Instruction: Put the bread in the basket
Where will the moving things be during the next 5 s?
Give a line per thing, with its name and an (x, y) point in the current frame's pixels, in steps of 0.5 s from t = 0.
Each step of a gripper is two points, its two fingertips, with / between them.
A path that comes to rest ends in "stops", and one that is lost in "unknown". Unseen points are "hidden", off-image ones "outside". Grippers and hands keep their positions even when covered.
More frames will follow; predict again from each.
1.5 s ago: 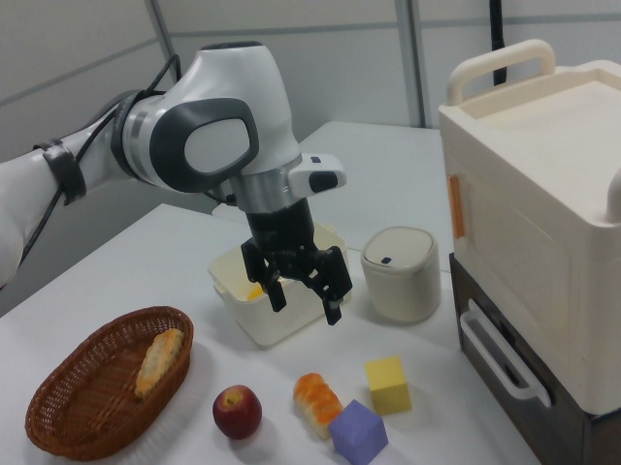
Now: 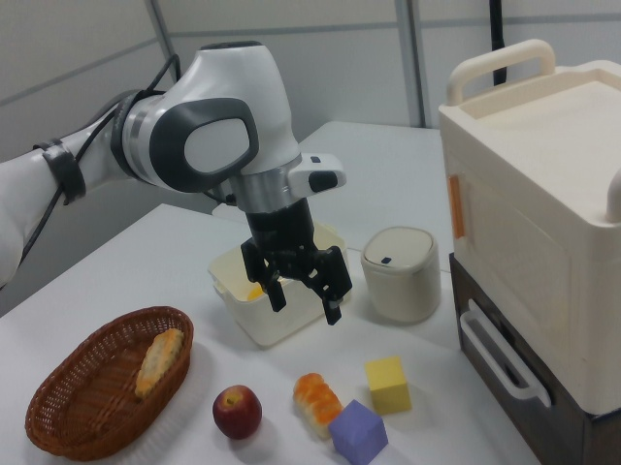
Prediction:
gripper: (332, 319)/(282, 309) (332, 319)/(282, 308) (332, 319)/(282, 308) (332, 319)/(282, 309) (333, 320)/(283, 309) (333, 320)/(283, 309) (332, 319)/(282, 308) (329, 324)/(279, 313) (311, 348)/(262, 340) (316, 358)/(268, 353) (329, 373)/(282, 370)

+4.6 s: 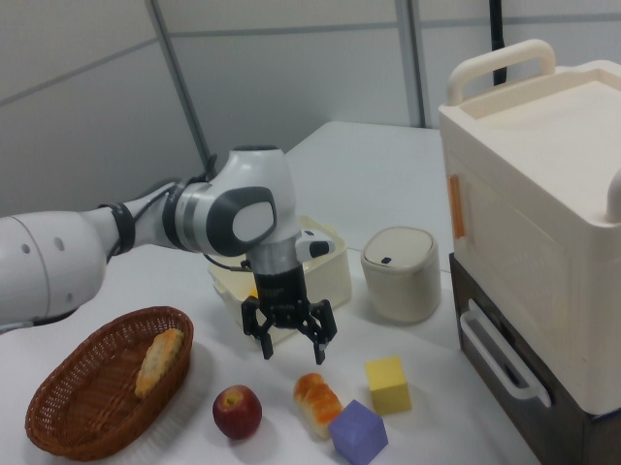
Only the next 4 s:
orange-topped bread roll: (318, 405) (318, 406) (317, 407) (264, 382) (209, 357) (152, 343) (82, 391) stops
gripper: (319, 362)/(272, 358) (332, 379)/(285, 376) (326, 395)/(299, 394) (313, 369)/(304, 369) (237, 334)/(231, 334) (151, 319)/(145, 320) (152, 310)/(117, 311) (216, 300)/(177, 297) (293, 318)/(253, 310)

